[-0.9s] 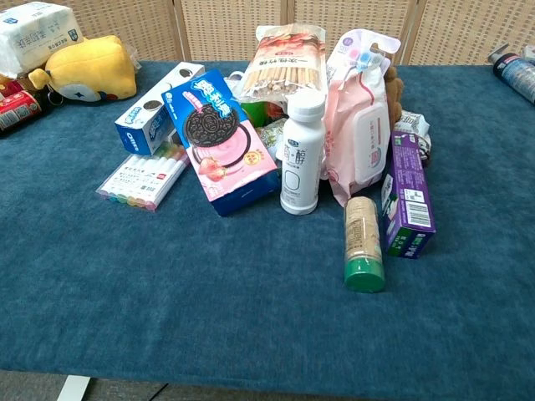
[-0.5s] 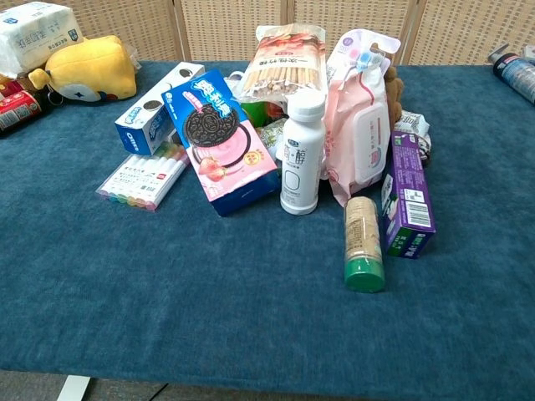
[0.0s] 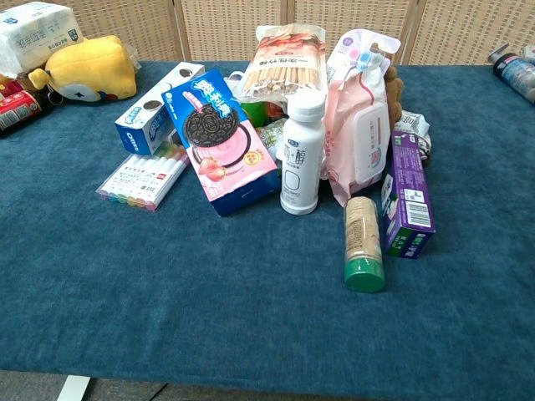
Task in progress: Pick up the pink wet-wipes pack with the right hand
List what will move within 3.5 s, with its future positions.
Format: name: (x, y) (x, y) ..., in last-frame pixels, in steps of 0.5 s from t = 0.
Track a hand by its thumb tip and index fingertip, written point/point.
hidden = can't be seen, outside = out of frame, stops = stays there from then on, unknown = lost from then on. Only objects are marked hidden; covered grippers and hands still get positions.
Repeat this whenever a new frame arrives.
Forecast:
pink wet-wipes pack: (357, 134) (357, 134) (357, 134) (355, 134) (354, 134) (354, 134) (378, 140) (392, 99)
lilac toothbrush pack: (351, 100) (351, 100) (351, 100) (351, 100) (349, 99) (349, 99) (372, 133) (381, 141)
right robot hand: outside (476, 168)/(457, 75) (417, 160)/(407, 73) (372, 152)/(372, 67) (348, 146)/(357, 60) (339, 148)/(358, 57) (346, 129)/(376, 80) (351, 87)/(387, 33)

